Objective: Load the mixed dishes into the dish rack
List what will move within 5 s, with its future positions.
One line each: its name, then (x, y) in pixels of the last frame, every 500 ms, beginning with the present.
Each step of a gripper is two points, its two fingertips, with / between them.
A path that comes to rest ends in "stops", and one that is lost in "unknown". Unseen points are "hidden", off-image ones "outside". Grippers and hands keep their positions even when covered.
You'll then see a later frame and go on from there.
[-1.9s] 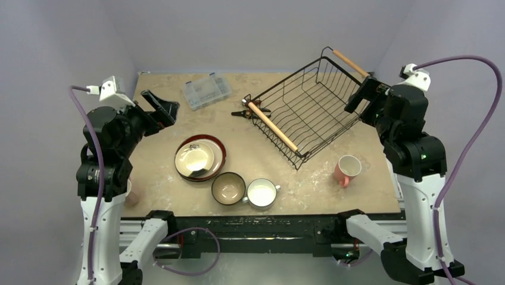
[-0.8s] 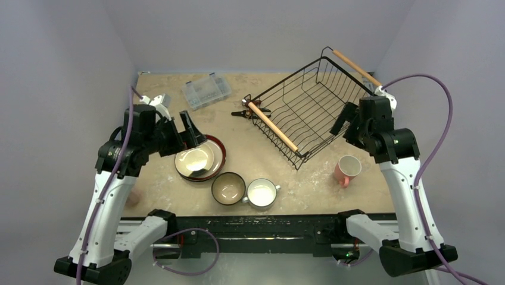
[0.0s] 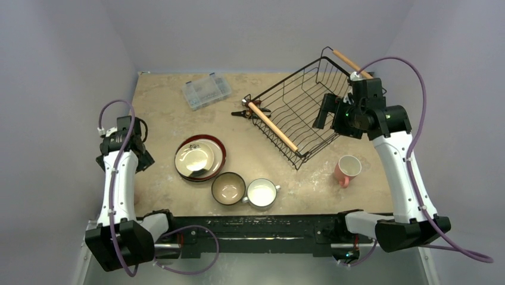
light pink mug: hidden hidden hidden (174, 118) (230, 104) (250, 90) (256, 89) (263, 95) (264, 97) (266, 97) (278, 81)
robot's left gripper: (119, 185)/(141, 172) (128, 187)/(141, 175) (138, 185)/(138, 185) (161, 136)/(161, 135) (238, 112)/(238, 112) (252, 106)/(252, 106) (257, 104)/(257, 104) (263, 110)/(264, 110) (264, 111)/(264, 112) (257, 94)/(268, 117) (212, 101)/(237, 121)
robot's right gripper: (316, 125)/(339, 132) (313, 123)/(336, 129) (313, 123)/(336, 128) (310, 122)/(333, 127) (295, 105)/(315, 114) (280, 87)/(286, 108) (271, 91)/(271, 114) (271, 97)/(270, 111) (271, 104)/(271, 106) (271, 103)/(270, 105) (276, 87)/(276, 89)

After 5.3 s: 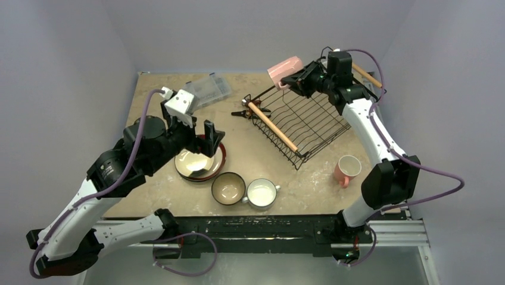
light pink mug: (286, 72) (308, 79) (315, 84) hidden hidden hidden hidden (322, 84) stops
robot's left gripper: (197, 120)/(222, 132) (187, 139)/(212, 148) (189, 142)/(213, 150) (187, 140)/(212, 148) (187, 141)/(213, 150) (182, 146)/(207, 153) (190, 144)/(214, 153) (208, 144)/(231, 154) (200, 159)/(224, 165) (200, 174)/(221, 179) (209, 175)/(227, 180)
robot's right gripper: (284, 80)/(284, 82) (309, 89)/(311, 89) (313, 94)/(315, 95) (315, 95)/(316, 95) (314, 91)/(316, 91) (309, 87)/(324, 92) (312, 92)/(332, 101) (342, 144)/(363, 157) (345, 166)/(360, 181) (355, 157)/(366, 174) (354, 163)/(361, 173)

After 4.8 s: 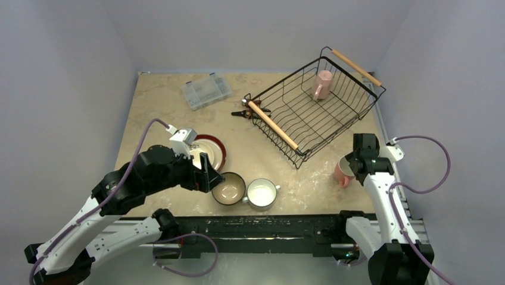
coral pink mug: (347, 170) (346, 165) (360, 148) (345, 113) (249, 143) (229, 149) hidden hidden (208, 168) (210, 161) (212, 161)
robot's left gripper: (205, 174)/(224, 179) (211, 174)/(229, 179) (220, 175)/(237, 178) (226, 172)/(239, 173) (223, 151)/(235, 149) (205, 152)/(214, 151) (211, 151)/(218, 150) (208, 159)/(209, 159) (200, 165)/(201, 165) (205, 158)/(205, 158) (209, 156)/(209, 157)
robot's right gripper: (355, 161)/(364, 174) (358, 167)/(359, 168) (372, 154)/(372, 154) (363, 114)/(363, 114) (263, 135)/(263, 135) (244, 143)/(244, 143) (235, 147)/(235, 147) (218, 156)/(233, 151) (226, 177)/(250, 169) (213, 177)/(218, 185) (215, 177)/(215, 187)

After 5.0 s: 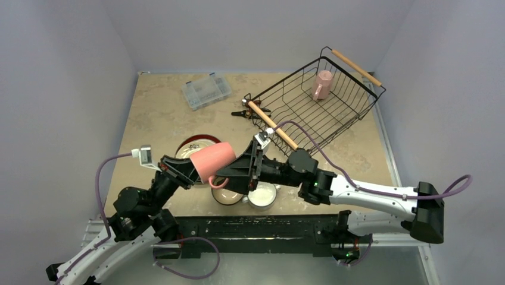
coral pink mug: (212, 161) (213, 159) (227, 155) (294, 110) (327, 93) hidden hidden hidden hidden hidden (340, 97)
robot's left gripper: (209, 156)/(209, 156) (210, 153)/(210, 154) (205, 159)/(209, 159) (183, 179)/(193, 175) (182, 186)/(195, 182) (182, 189)/(194, 185) (181, 190)/(194, 186) (181, 190)/(195, 186) (179, 193)/(192, 188) (180, 194)/(193, 189) (190, 197)/(205, 192)
robot's right gripper: (217, 175)/(217, 185) (211, 174)/(212, 178) (220, 174)/(221, 175) (294, 122)/(296, 123) (330, 103)/(332, 103) (334, 109)/(335, 109) (335, 105)/(336, 105) (332, 110)/(334, 110) (333, 102)/(337, 104) (327, 92)/(343, 98) (305, 130)/(327, 132)

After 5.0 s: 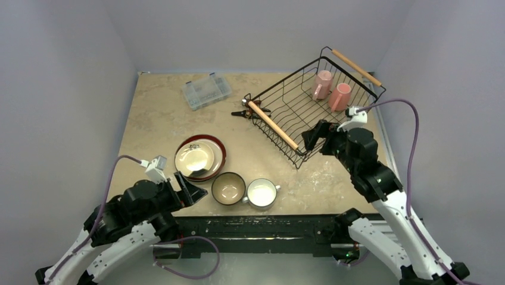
robot's left gripper: (191, 197)/(206, 192) (192, 188)/(213, 185) (204, 187)/(221, 187) (213, 192)/(221, 193) (217, 192)/(218, 192) (206, 188)/(207, 188) (215, 192)/(216, 192) stops
robot's right gripper: (304, 133)/(326, 135) (281, 156)/(295, 152) (279, 160)/(292, 155) (278, 160)/(291, 155) (277, 161)/(290, 157) (278, 157)/(293, 158) (252, 178)/(262, 173) (228, 192)/(242, 184) (225, 189)/(241, 185) (223, 190)/(237, 187) (223, 193)/(233, 191)

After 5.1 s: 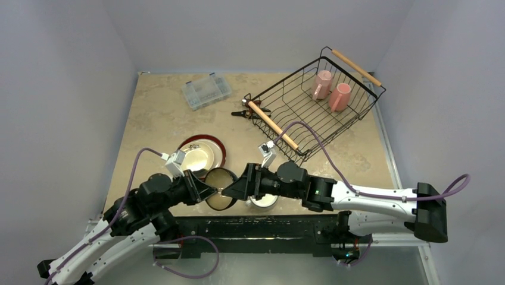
blue bowl with tan interior: (221, 189) (222, 191) (250, 137) (280, 107) (304, 100) (320, 118) (321, 119) (320, 123) (325, 128) stops
robot's left gripper: (216, 189)/(216, 189) (211, 187)/(219, 184) (199, 187)/(208, 184) (193, 192)/(202, 189) (191, 194)/(200, 190) (191, 194)/(201, 190) (196, 193)/(205, 190) (198, 194)/(208, 191) (200, 195)/(210, 192) (207, 201)/(221, 198) (224, 204)/(238, 201)
robot's right gripper: (224, 193)/(233, 192) (227, 194)/(234, 194) (251, 142)/(260, 146) (279, 85)/(293, 92) (295, 93)/(312, 95) (304, 90)/(304, 90) (306, 95)/(317, 95) (305, 104)/(319, 102) (317, 113)/(329, 111) (308, 93)/(328, 93) (298, 141)/(317, 140)

